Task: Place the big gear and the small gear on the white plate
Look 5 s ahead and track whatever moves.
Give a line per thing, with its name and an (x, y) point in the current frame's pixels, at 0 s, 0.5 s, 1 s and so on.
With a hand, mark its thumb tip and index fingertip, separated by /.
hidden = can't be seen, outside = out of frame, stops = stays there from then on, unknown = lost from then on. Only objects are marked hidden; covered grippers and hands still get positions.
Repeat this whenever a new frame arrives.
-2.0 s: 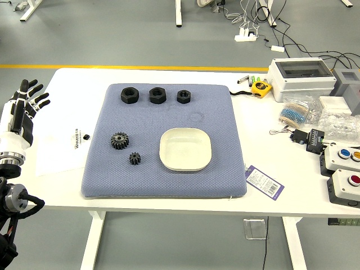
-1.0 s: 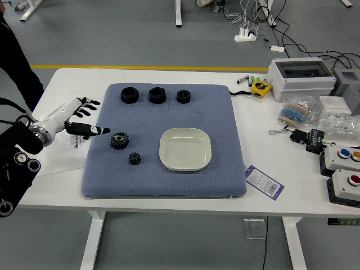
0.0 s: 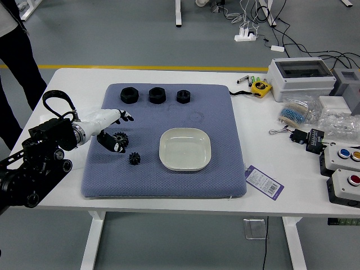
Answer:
big dark metal gear: (120, 141) (120, 141) (120, 141) (120, 141) (121, 141) (123, 141) (128, 137) (149, 132) (180, 144) (188, 158) (189, 160)
white and black five-fingered robot hand: (124, 151)/(133, 120) (123, 148)/(132, 122) (123, 149)/(132, 128) (121, 151)/(130, 131) (119, 151)/(128, 133) (123, 151)/(130, 135) (127, 147)/(135, 131) (149, 142)/(157, 124) (181, 150)/(189, 131) (191, 151)/(193, 131) (176, 139)/(171, 116)

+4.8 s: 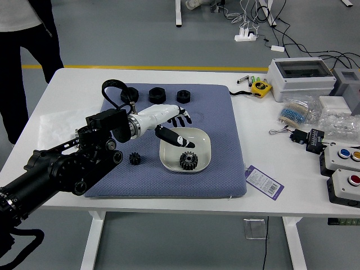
small black gear: (135, 158) (135, 158) (135, 158) (135, 158) (135, 158) (135, 158) (134, 156) (135, 148) (151, 134) (173, 142) (179, 148)
white and black five-fingered robot hand: (194, 146)/(191, 123) (148, 129)/(142, 107) (139, 148)/(138, 125) (135, 163)/(138, 140) (144, 165)/(147, 143) (139, 166)/(143, 149) (134, 163)/(140, 151) (135, 155)/(140, 143) (152, 142)/(156, 129) (173, 144)/(179, 126) (180, 140)/(183, 114)

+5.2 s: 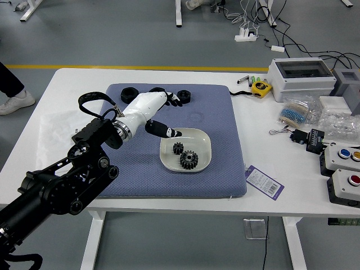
white and black five-fingered robot hand: (181, 134)/(182, 105) (140, 101)/(131, 85) (65, 92)/(74, 93) (52, 101)/(63, 105) (50, 103)/(62, 106) (52, 106)/(63, 110) (54, 109)/(65, 113) (56, 110)/(66, 114) (55, 108)/(65, 113) stops

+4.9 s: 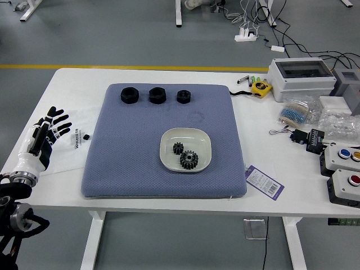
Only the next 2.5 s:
white and black five-fingered robot hand: (53, 107)/(63, 111) (56, 109)/(65, 113) (59, 111)/(68, 115) (58, 105)/(67, 108) (53, 99)/(62, 103) (47, 97)/(56, 101)

